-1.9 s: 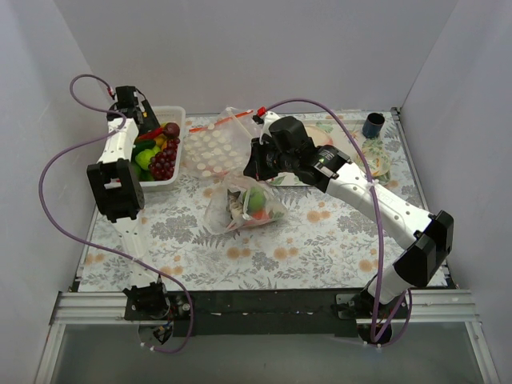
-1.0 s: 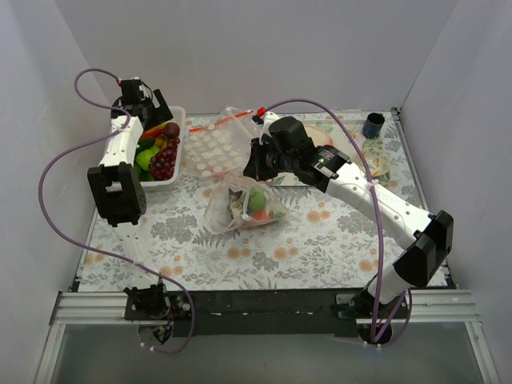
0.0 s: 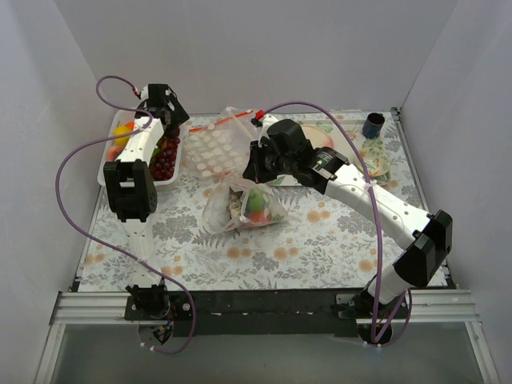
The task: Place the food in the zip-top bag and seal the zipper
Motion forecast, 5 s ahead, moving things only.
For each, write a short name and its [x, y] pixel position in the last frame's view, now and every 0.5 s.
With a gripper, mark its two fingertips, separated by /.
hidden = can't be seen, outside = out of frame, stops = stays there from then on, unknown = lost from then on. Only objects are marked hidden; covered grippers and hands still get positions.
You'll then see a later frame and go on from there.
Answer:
clear zip-top bag with food: [242, 204] [246, 205] [246, 205] [246, 205] [246, 205] [246, 203] [243, 194] [242, 188] [239, 188] [243, 193] [249, 197]
dark red plum: [171, 130] hidden [171, 130] [171, 127] [169, 119] [171, 117] [183, 141] [197, 167] [213, 196] [222, 204] [224, 204]
robot's left gripper: [166, 133]/[183, 119] [169, 136]/[185, 123] [161, 138]/[174, 123] [166, 133]/[175, 124] [166, 127]/[173, 119] [166, 121]/[174, 113] [177, 148]/[186, 141] [185, 166]/[194, 162] [202, 176]/[211, 173] [189, 133]/[204, 123] [145, 145]/[160, 129]
robot's right gripper: [244, 175]/[244, 175] [245, 176]/[245, 176] [244, 177]/[244, 177] [244, 177]/[244, 177] [245, 176]/[245, 176] [246, 174]/[246, 174] [242, 160]/[242, 160] [237, 151]/[237, 151] [232, 150]/[232, 150] [270, 149]/[270, 149] [255, 157]/[255, 157]

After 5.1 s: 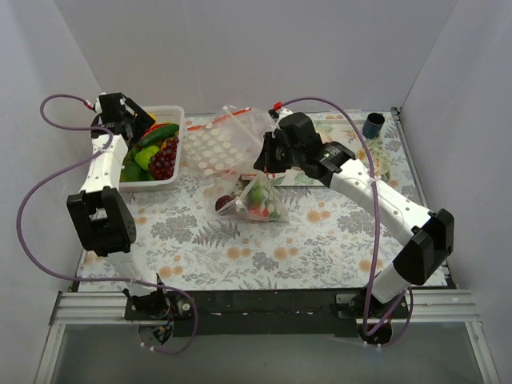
clear zip-top bag with food: [250, 198] [258, 203] stops
dark red plum: [225, 204] [243, 218] [242, 218] [244, 221] stops
yellow lemon: hidden [126, 138] hidden hidden [126, 138] [126, 138] [126, 138] [127, 137] [128, 128] [131, 120] [163, 131]
robot's left gripper: [138, 139]/[153, 122] [134, 132]/[150, 114] [132, 129]/[149, 112] [120, 128]/[137, 111] [111, 127]/[128, 110] [111, 143]/[128, 127] [114, 142]/[126, 130] [115, 139]/[126, 129] [115, 128]/[125, 117] [116, 116]/[127, 105] [154, 132]/[166, 122]
robot's right gripper: [255, 165]/[255, 165] [255, 170]/[255, 170] [254, 173]/[254, 173] [254, 175]/[254, 175] [253, 180]/[253, 180] [254, 181]/[254, 181] [254, 181]/[254, 181] [254, 181]/[254, 181] [254, 181]/[254, 181] [254, 182]/[254, 182] [256, 175]/[256, 175]

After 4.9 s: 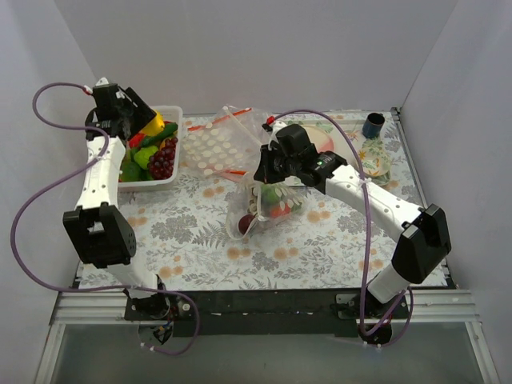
dark red plum: [247, 224] [247, 223] [248, 222] [249, 222] [247, 217] [240, 210] [246, 214] [240, 215] [244, 219] stops
yellow lemon: [152, 123] [206, 163] [230, 185] [247, 195] [252, 195] [263, 197] [276, 198] [272, 200] stops
robot's left gripper: [143, 123]/[155, 112] [198, 163]/[209, 155] [223, 184]/[233, 178] [240, 193]/[251, 189] [243, 193]/[254, 187] [241, 191]/[259, 182] [227, 160]/[247, 151] [126, 156]/[143, 134] [102, 157]/[116, 135] [108, 165]/[120, 144] [114, 155]/[123, 139]
robot's right gripper: [256, 176]/[256, 176] [257, 174]/[257, 174] [258, 171]/[258, 171] [259, 171]/[259, 171] [261, 168]/[261, 168] [263, 166]/[263, 166] [267, 167]/[267, 167] [260, 174]/[260, 174] [257, 180]/[257, 180] stops

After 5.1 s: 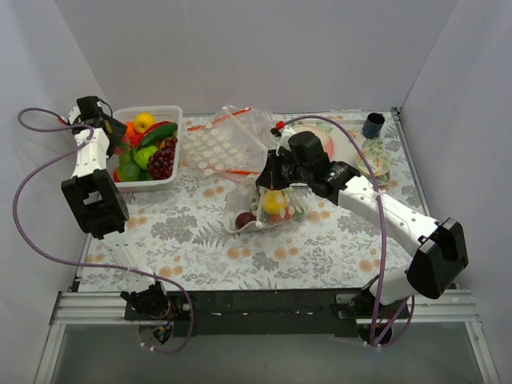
dark red plum: [245, 221] [246, 219] [243, 215] [241, 212] [240, 209] [242, 211] [245, 215] [246, 220] stops
yellow lemon: [274, 202] [276, 201] [276, 198] [276, 198] [277, 198] [281, 201] [286, 205] [286, 208] [286, 208] [285, 209] [283, 211]
pink peach: [120, 145] [145, 118] [191, 140] [221, 165] [250, 190] [260, 194] [264, 193] stops
robot's left gripper: [114, 149]/[123, 134] [140, 123]/[151, 108] [213, 159]/[226, 150] [235, 189]/[249, 182] [246, 196]/[265, 189] [246, 181]/[267, 174] [164, 147]/[186, 130] [122, 185]/[136, 163] [119, 178]/[131, 157] [115, 164]/[126, 143] [121, 171]/[131, 153]
robot's right gripper: [257, 181]/[257, 181] [262, 175]/[262, 175] [263, 165]/[263, 165] [261, 164]/[261, 164] [264, 164]/[264, 164] [268, 163]/[268, 163] [264, 169]/[264, 169] [260, 176]/[260, 176] stops

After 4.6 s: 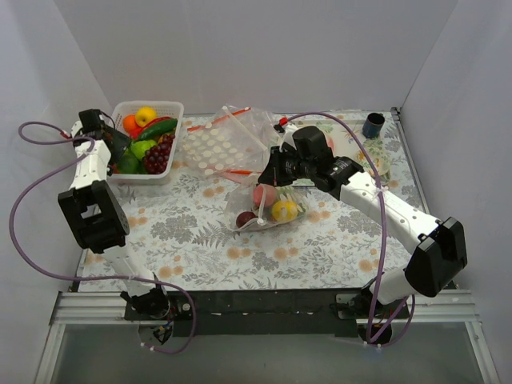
clear zip-top bag with food: [263, 206] [263, 206] [263, 206] [263, 206] [263, 206] [263, 206] [263, 205] [263, 204] [262, 202] [258, 197] [258, 189]
dark red plum: [246, 220] [246, 220] [246, 220] [246, 220] [246, 220] [245, 220] [245, 220] [244, 219] [242, 217] [237, 213] [235, 202]
yellow lemon: [284, 210] [283, 212] [282, 212] [282, 212] [282, 212] [282, 212] [282, 212] [282, 211] [280, 210] [278, 205] [281, 197]
pink peach: [264, 195] [264, 195] [264, 196] [263, 196] [263, 196] [263, 196] [263, 195] [263, 194] [264, 192] [258, 189] [256, 181]
green mango: [127, 163] [130, 165] [132, 166] [132, 166] [131, 166] [130, 161] [144, 159] [192, 171] [229, 190] [261, 193] [271, 182]
robot's left gripper: [117, 167]/[128, 147] [121, 171]/[131, 152] [122, 172]/[136, 153] [123, 172]/[142, 157] [124, 172]/[140, 160] [119, 162]/[135, 150] [124, 153]/[141, 139] [184, 171]/[201, 160] [234, 199]/[250, 191] [242, 188]/[262, 178] [218, 186]/[230, 180]
robot's right gripper: [259, 179]/[259, 179] [259, 179]/[259, 179] [259, 179]/[259, 179] [257, 181]/[257, 181] [257, 181]/[257, 181] [255, 181]/[255, 181] [256, 180]/[256, 180] [256, 176]/[256, 176] [256, 171]/[256, 171] [257, 166]/[257, 166] [260, 151]/[260, 151]

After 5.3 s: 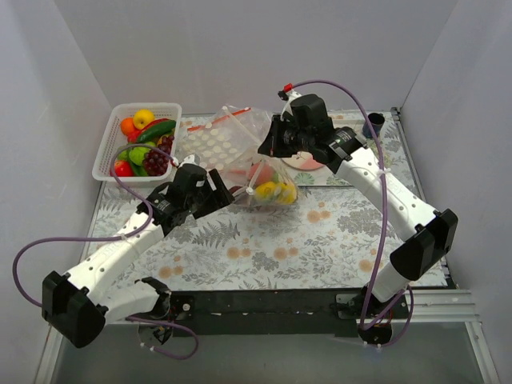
clear zip-top bag with food: [261, 184] [258, 186] [257, 186] [244, 190] [236, 196] [256, 198] [254, 193] [254, 192] [250, 193] [246, 196] [254, 194]
dark red plum: [237, 194] [232, 190] [234, 198] [240, 188] [244, 177] [236, 181] [231, 191] [233, 204] [229, 204] [225, 206] [234, 207]
yellow lemon: [285, 193] [278, 198] [280, 194] [252, 203] [232, 214] [271, 218] [278, 207] [284, 200] [280, 202] [274, 205] [284, 201]
pink peach: [259, 174] [256, 175] [255, 176] [249, 182] [248, 186] [263, 182] [256, 179] [253, 183] [249, 184] [245, 185] [254, 185]
green mango: [274, 178] [270, 178] [269, 177] [249, 190] [237, 203] [267, 204] [269, 192] [270, 185] [266, 186] [262, 189] [270, 186]
robot's left gripper: [217, 206]/[234, 198] [220, 200]/[235, 193] [215, 204]/[226, 196] [229, 162]/[229, 162] [230, 175]/[230, 175] [227, 175]/[229, 174] [185, 153]/[205, 141] [130, 148]/[141, 131] [119, 149]/[131, 130] [132, 163]/[145, 143] [140, 161]/[151, 144]
robot's right gripper: [259, 150]/[259, 150] [261, 151]/[261, 151] [261, 152]/[261, 152] [260, 167]/[260, 167] [260, 171]/[260, 171] [263, 166]/[263, 166] [260, 158]/[260, 158] [254, 157]/[254, 157] [253, 160]/[253, 160] stops

